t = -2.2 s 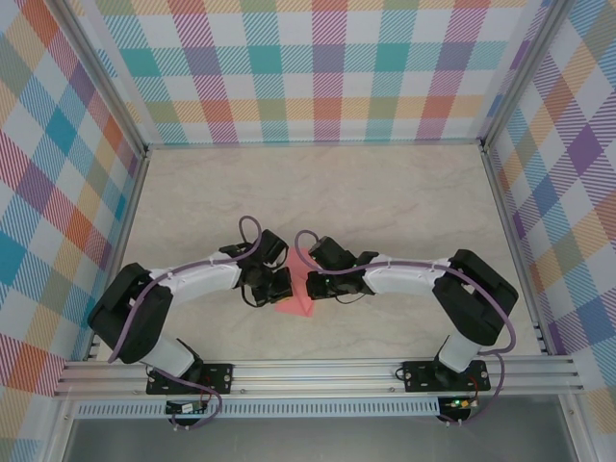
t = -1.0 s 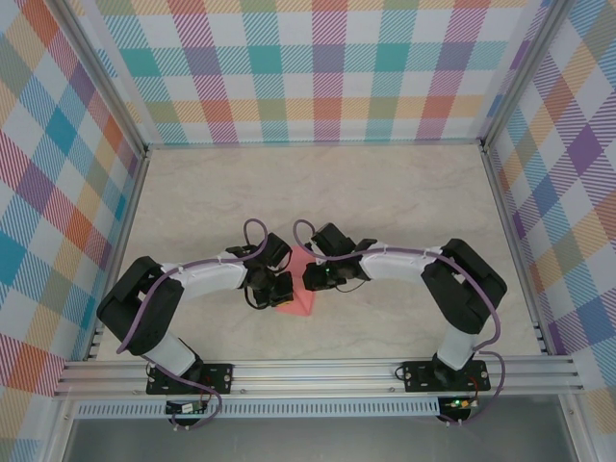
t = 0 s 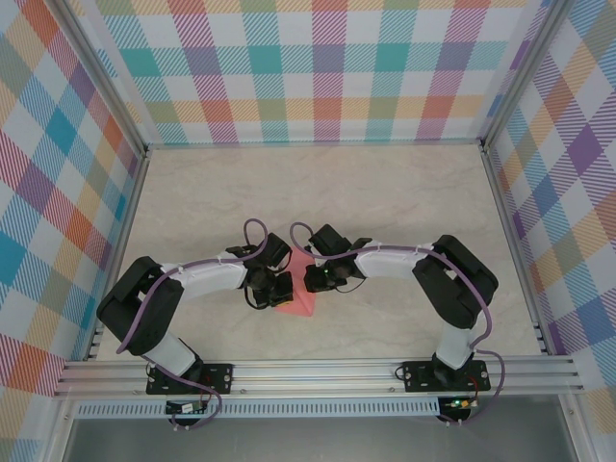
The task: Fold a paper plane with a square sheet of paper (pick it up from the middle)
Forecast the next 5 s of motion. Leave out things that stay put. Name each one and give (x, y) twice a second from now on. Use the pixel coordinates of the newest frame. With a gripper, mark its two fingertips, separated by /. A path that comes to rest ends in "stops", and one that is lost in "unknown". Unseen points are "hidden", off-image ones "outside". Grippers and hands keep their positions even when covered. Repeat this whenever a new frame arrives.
robot's left gripper: (288, 301)/(288, 301) (286, 301)/(286, 301) (286, 286)/(286, 286) (297, 277)/(297, 277) (296, 282)/(296, 282) stops
robot's right gripper: (309, 286)/(311, 286) (309, 287)/(311, 287) (309, 287)/(311, 287) (309, 287)/(311, 287) (309, 287)/(311, 287) (306, 287)/(311, 287) (308, 285)/(314, 284) (313, 286)/(314, 286) (314, 283)/(320, 283) (302, 291)/(304, 291) (297, 300)/(298, 301)

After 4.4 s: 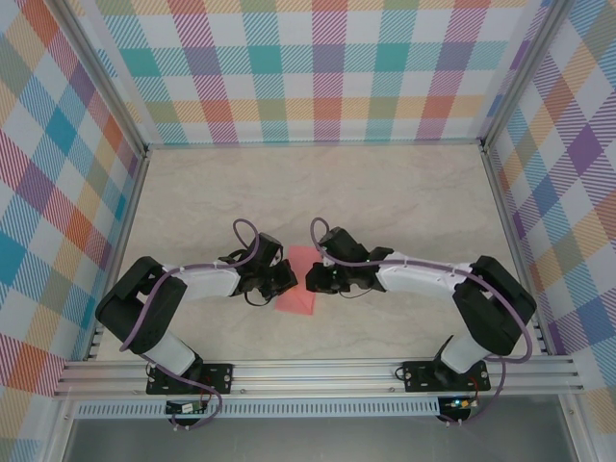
robot's right gripper: (307, 286)/(310, 286) (297, 300)/(298, 300) (299, 302)/(301, 302) (304, 305)/(306, 305) (296, 299)/(298, 300) (298, 305)/(301, 305) (300, 308)/(303, 309) (307, 315)/(310, 316) (297, 301)/(299, 302) (300, 304)/(302, 304) (303, 306)/(304, 307)

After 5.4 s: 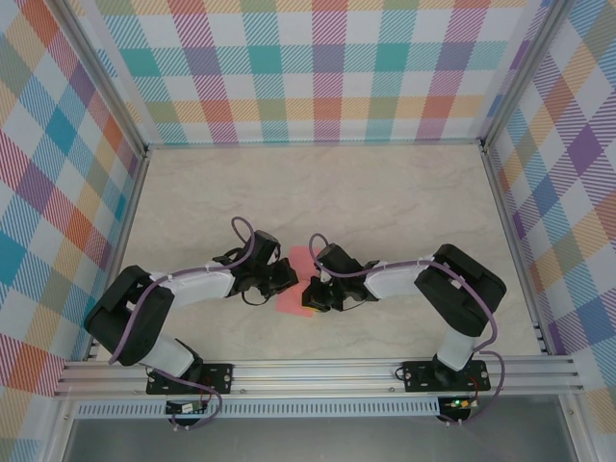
robot's left gripper: (296, 282)/(296, 281) (293, 285)/(293, 285) (290, 282)/(290, 282) (283, 275)/(284, 275) (276, 261)/(276, 261) (287, 282)/(288, 282) (298, 289)/(299, 289) (294, 286)/(295, 286) (283, 275)/(284, 274) (282, 265)/(283, 265) (292, 281)/(293, 281)

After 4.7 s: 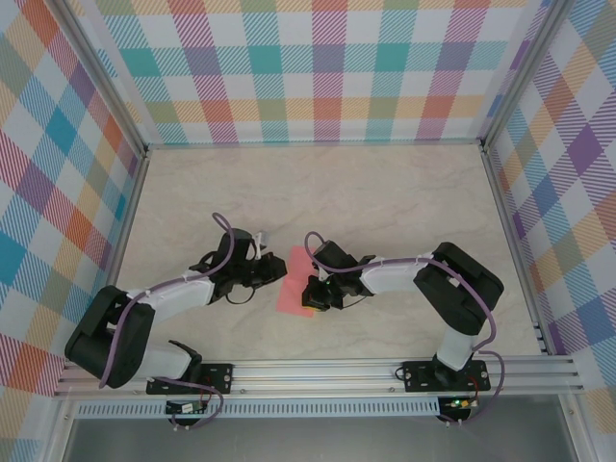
robot's left gripper: (286, 270)/(288, 270) (293, 283)/(294, 282) (294, 281)/(295, 281) (294, 280)/(294, 280) (294, 280)/(294, 280) (294, 280)/(294, 280) (294, 280)/(294, 280) (290, 281)/(291, 281) (285, 279)/(287, 278) (292, 277)/(294, 276) (293, 282)/(295, 281)
robot's right gripper: (304, 306)/(305, 307) (304, 306)/(305, 306) (291, 292)/(292, 292) (296, 297)/(297, 297) (302, 305)/(304, 305) (315, 318)/(318, 318) (296, 296)/(299, 297) (318, 311)/(323, 312) (313, 289)/(324, 294) stops

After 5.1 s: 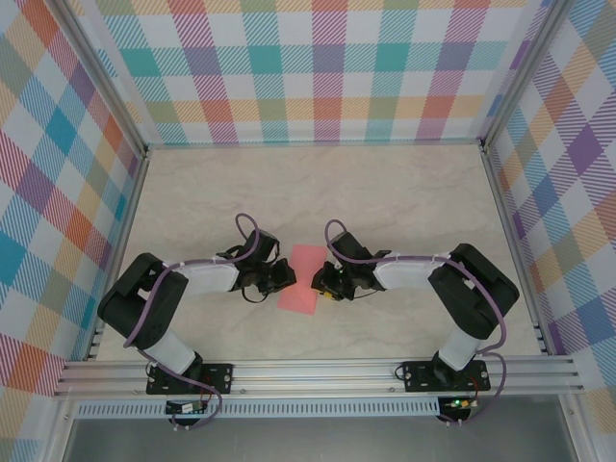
pink paper sheet: (302, 278) (302, 278) (302, 278) (318, 262) (356, 249) (320, 267) (314, 274) stops
robot's left gripper: (293, 282)/(295, 281) (293, 282)/(295, 282) (293, 281)/(294, 280) (264, 257)/(271, 253) (218, 274)/(244, 259) (211, 284)/(238, 265) (226, 288)/(253, 272) (250, 283)/(268, 274) (282, 265)/(289, 261) (297, 264)/(301, 262) (296, 264)/(299, 263)
robot's right gripper: (313, 288)/(320, 292) (309, 283)/(316, 287) (306, 284)/(312, 287) (316, 270)/(318, 270) (356, 250)/(357, 249) (297, 277)/(309, 274) (311, 277)/(319, 279) (305, 285)/(311, 289) (311, 273)/(319, 278) (326, 283)/(335, 289) (322, 283)/(332, 288)

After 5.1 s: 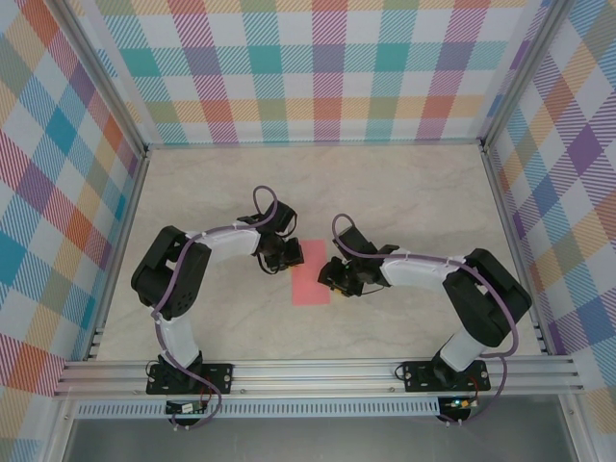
robot's right gripper: (322, 282)/(331, 287) (323, 286)/(329, 290) (319, 285)/(326, 288) (318, 281)/(327, 285) (319, 297)/(329, 302) (316, 292)/(326, 296) (318, 290)/(330, 295) (318, 296)/(329, 300) (319, 297)/(330, 301) (317, 295)/(327, 299) (305, 281)/(319, 286)

